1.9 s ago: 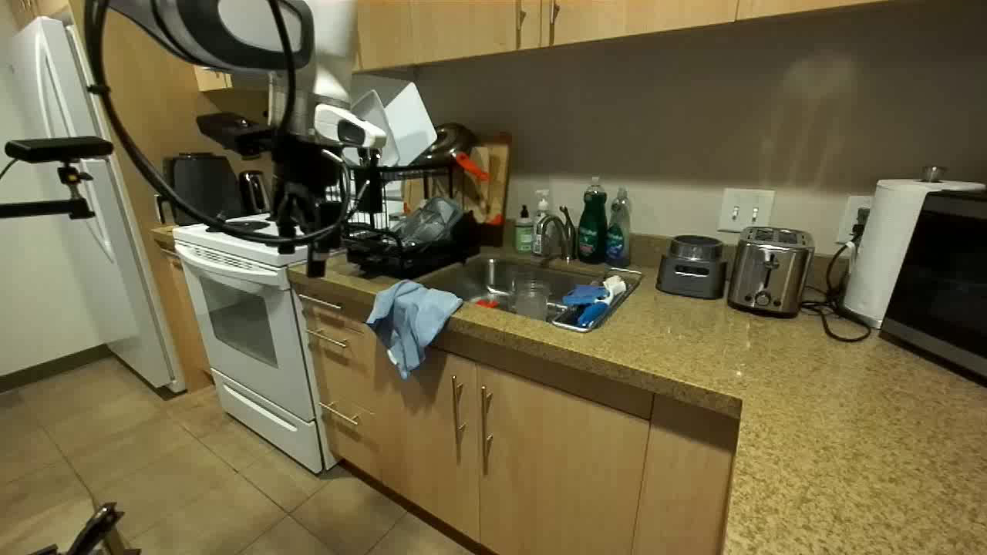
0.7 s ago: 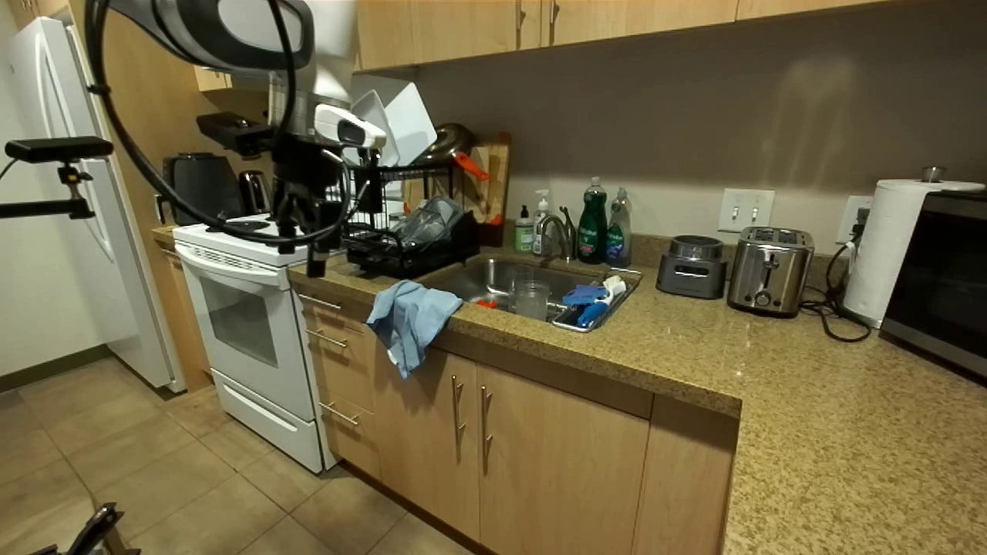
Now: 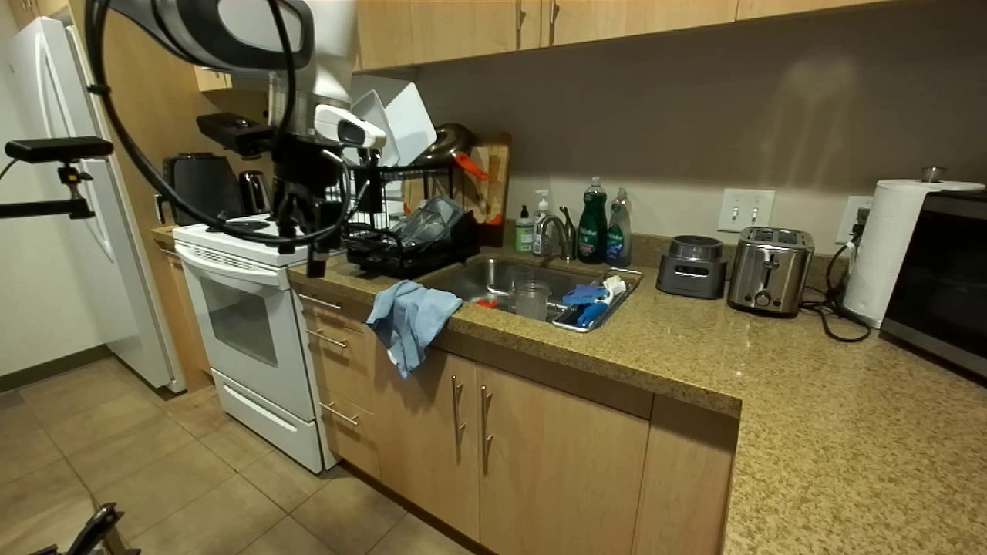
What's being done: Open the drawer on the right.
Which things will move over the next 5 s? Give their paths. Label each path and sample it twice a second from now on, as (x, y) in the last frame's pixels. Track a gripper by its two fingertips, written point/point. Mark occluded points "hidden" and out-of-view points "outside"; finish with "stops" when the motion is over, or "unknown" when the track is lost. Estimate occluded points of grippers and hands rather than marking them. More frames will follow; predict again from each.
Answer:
gripper: (314, 277)/(288, 255) (314, 277)/(288, 255) (314, 277)/(288, 255) (312, 279)/(286, 259) (299, 319)/(287, 298) (348, 350)/(341, 334) (436, 373)/(422, 369) (512, 389)/(490, 400) (552, 392)/(529, 415) (581, 413)/(557, 440) (607, 436)/(581, 467)

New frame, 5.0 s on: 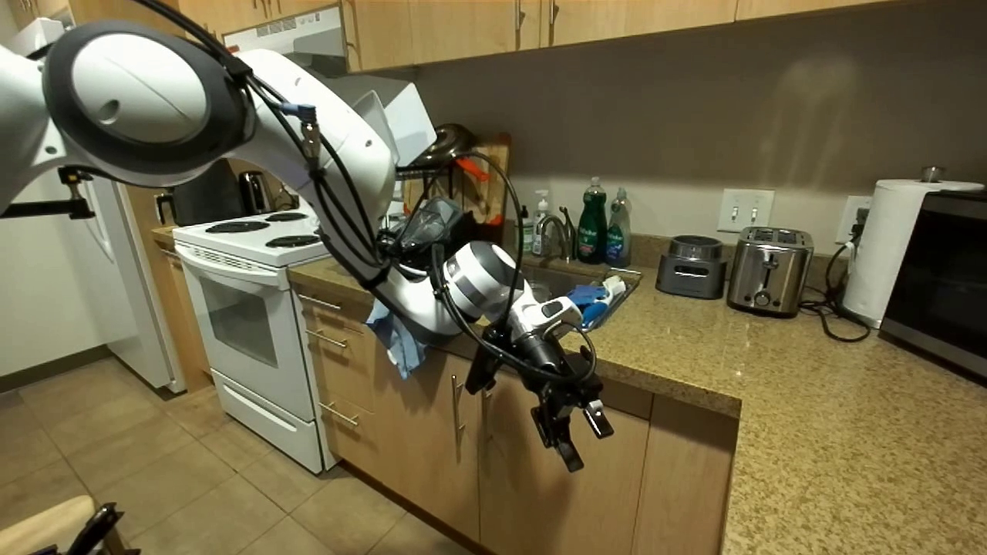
gripper: (607, 436)/(581, 467) (605, 435)/(579, 467) (588, 452)/(565, 485) (573, 453)/(558, 499) (620, 426)/(614, 483) (643, 436)/(640, 496) (663, 475)/(655, 536) (687, 508)/outside (701, 524)/outside (702, 533)/outside (702, 533)/outside

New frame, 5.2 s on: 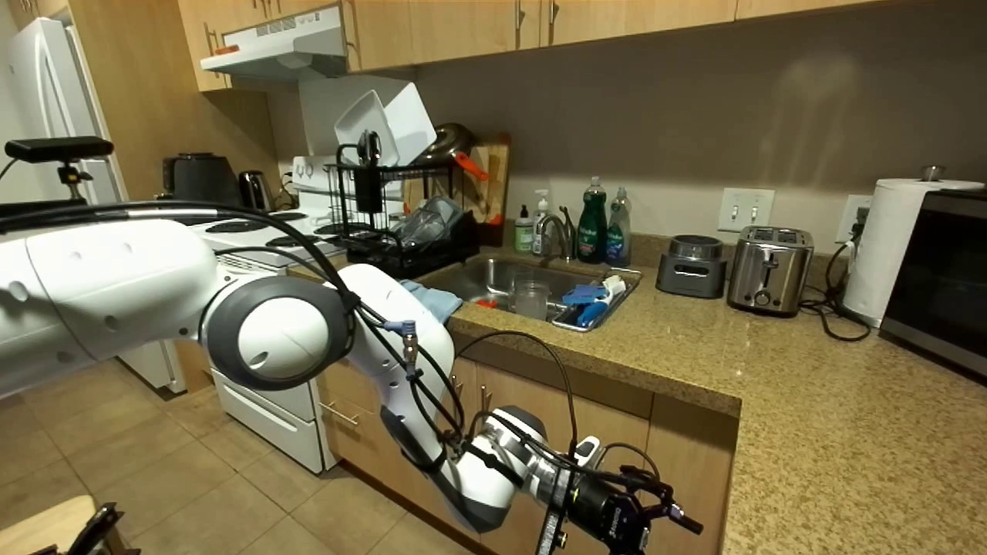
wooden cutlery drawer: hidden hidden hidden hidden hidden hidden (709, 543) (695, 523) (669, 507) (645, 502) (632, 500)
gripper: (702, 533)/outside (707, 539)/outside outside outside outside outside outside outside (602, 541)/(602, 548) (554, 512)/(554, 540) (536, 490)/(534, 541)

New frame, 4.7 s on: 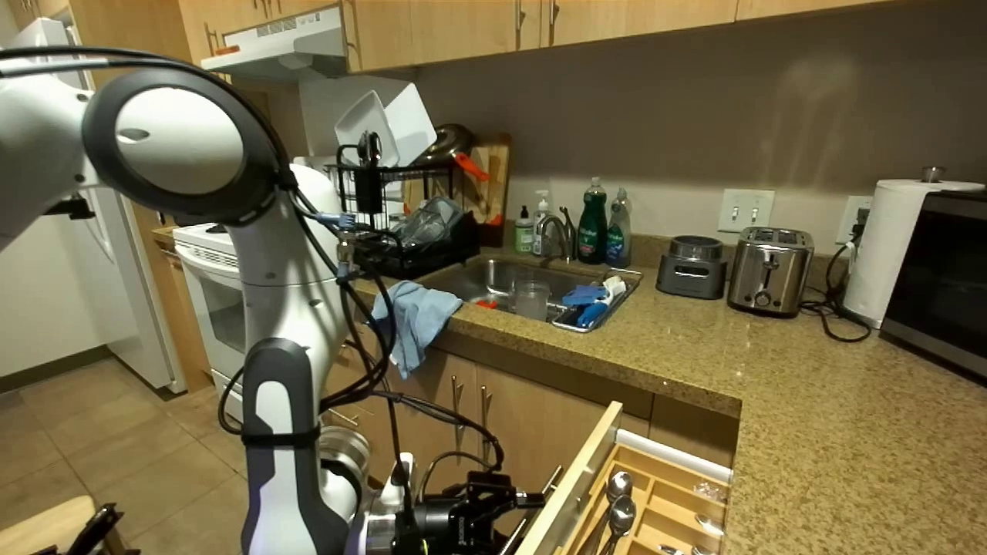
gripper: (544, 501)/(542, 540) (528, 478)/(529, 532) (487, 422)/(495, 470) (525, 431)/(523, 477) (582, 422)/(564, 458) (648, 444)/(608, 462) (667, 516)/(619, 497) outside outside stops

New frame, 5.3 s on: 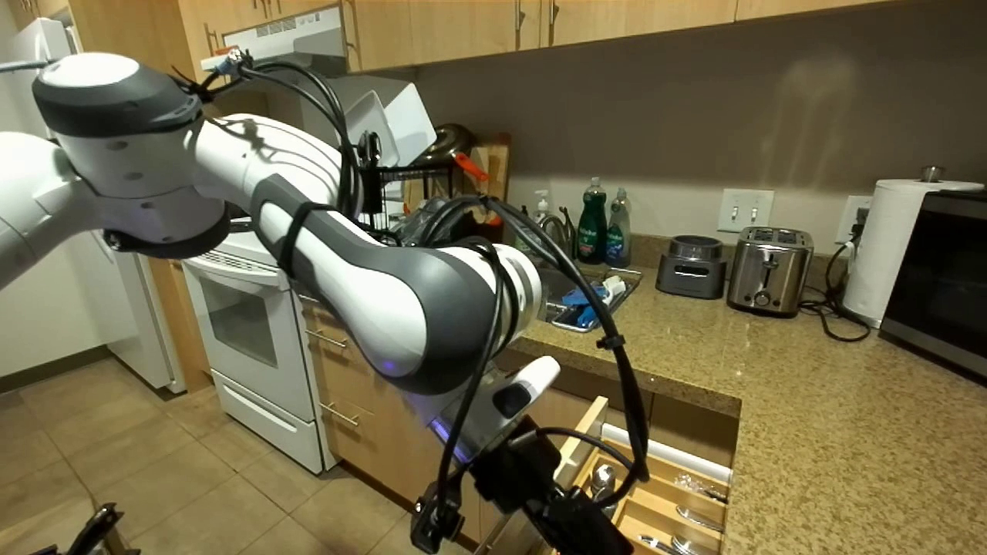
wooden cutlery drawer: (625, 499) (625, 499) (625, 499) (625, 499) (625, 499) (625, 499) (625, 499) (625, 499) (619, 499) (611, 498) (589, 496)
gripper: outside (601, 535)/(556, 521) (548, 545)/(500, 522) (523, 529)/(478, 503) (510, 519)/(467, 494) (511, 518)/(468, 493) (507, 520)/(465, 494) (501, 550)/(460, 515) outside/(478, 522) (494, 544)/(458, 499) (468, 530)/(434, 487)

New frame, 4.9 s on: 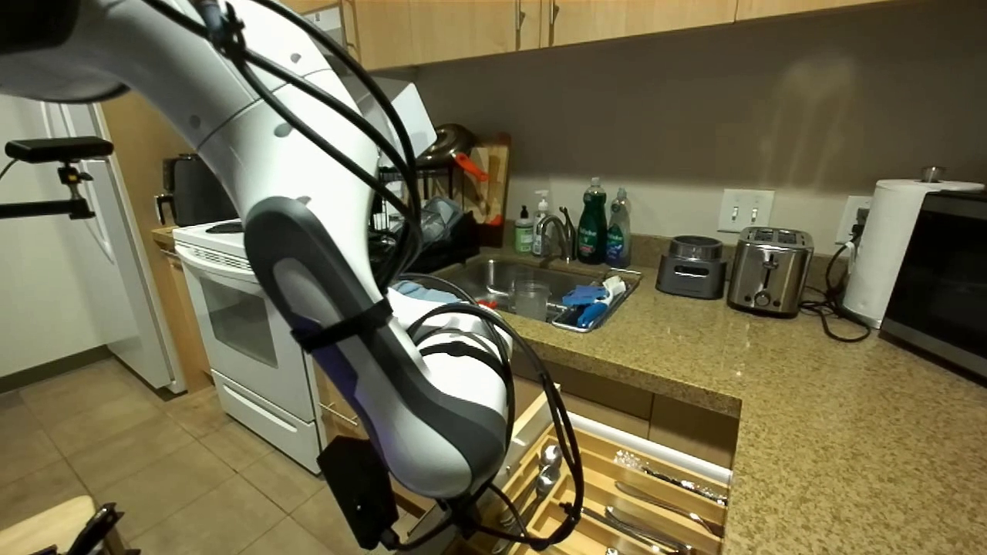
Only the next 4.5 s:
wooden cutlery drawer: (591, 496) (581, 495) (575, 494) (572, 493) stops
gripper: (469, 532)/(435, 489) (447, 501)/(413, 462) (427, 479)/(393, 445) (450, 482)/(415, 446) (463, 480)/(427, 444) (453, 493)/(417, 457) (450, 504)/(414, 467) (439, 492)/(403, 457) (432, 488)/(395, 454) (432, 488)/(394, 454)

